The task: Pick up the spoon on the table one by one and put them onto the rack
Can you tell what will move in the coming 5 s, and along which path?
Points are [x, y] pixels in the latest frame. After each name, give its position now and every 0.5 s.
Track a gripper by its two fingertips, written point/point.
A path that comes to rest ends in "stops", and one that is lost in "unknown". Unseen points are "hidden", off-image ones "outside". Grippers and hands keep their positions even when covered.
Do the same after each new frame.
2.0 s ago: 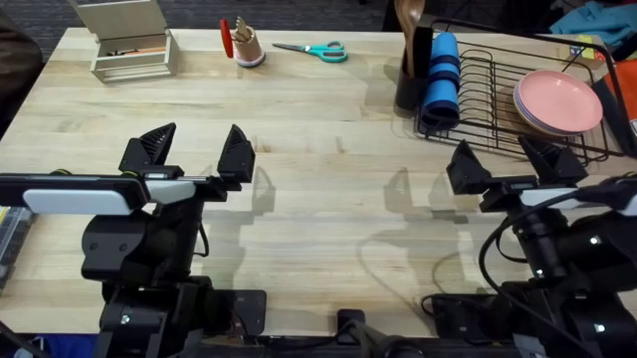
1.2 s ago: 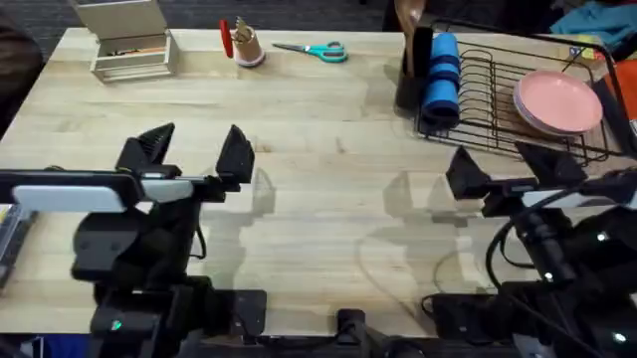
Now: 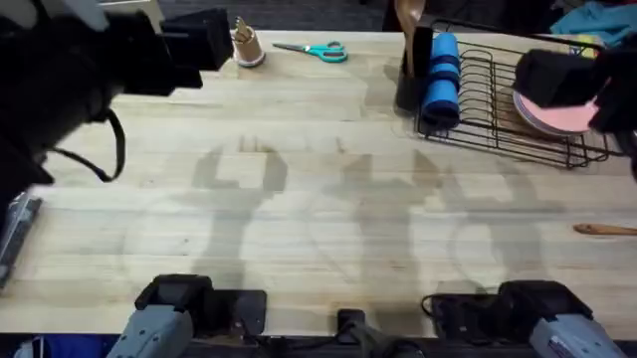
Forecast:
left gripper: [164, 22]/[223, 11] [166, 11]/[226, 5] [167, 6]/[227, 2] [167, 6]/[227, 2] [167, 6]/[227, 2] [167, 6]/[227, 2] [167, 6]/[227, 2] [167, 7]/[227, 3] [168, 10]/[229, 6] [170, 13]/[230, 10] [170, 15]/[231, 12]
right gripper: [524, 56]/[583, 56] [512, 46]/[573, 44] [514, 41]/[576, 39] [546, 38]/[609, 34] outside outside outside outside outside outside outside

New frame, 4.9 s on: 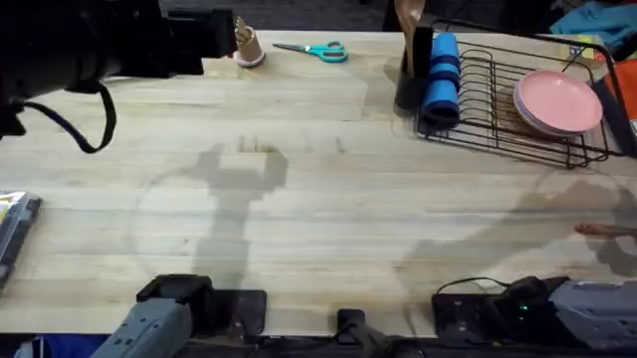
wooden spoon: [609, 230] [609, 230] [609, 230] [609, 230] [608, 229] [605, 226] [602, 222] [615, 208] hidden hidden hidden
right gripper: outside [625, 212]/[635, 249] [627, 212]/[635, 249] [627, 211]/[635, 248] [625, 210]/[635, 245] [623, 214]/[630, 237] [620, 217]/[625, 229] outside outside outside outside

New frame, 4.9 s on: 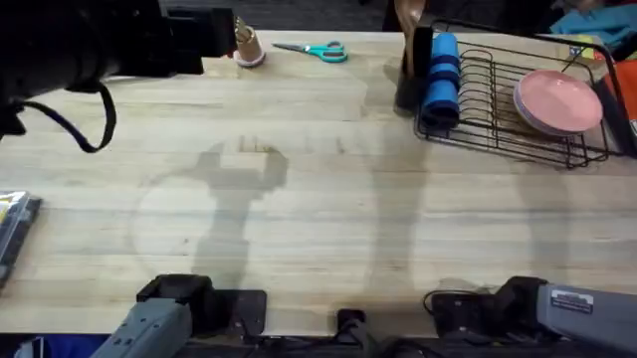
wooden spoon: hidden hidden hidden hidden hidden [433, 27] [432, 26] [430, 26] [424, 30] [420, 34] [419, 35]
right gripper: outside outside outside outside outside [438, 5]/[445, 10] [435, 6]/[442, 11] [432, 7]/[439, 12] [424, 19]/[430, 25] [419, 27]/[425, 34] [419, 24]/[422, 41]

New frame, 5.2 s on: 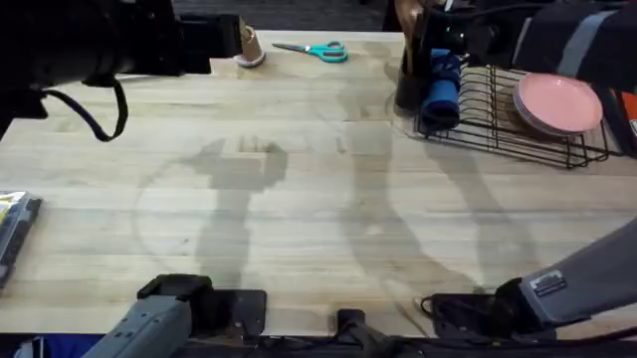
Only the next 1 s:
right gripper: [420, 22]/[420, 45] [429, 12]/[424, 37] [438, 3]/[428, 30]

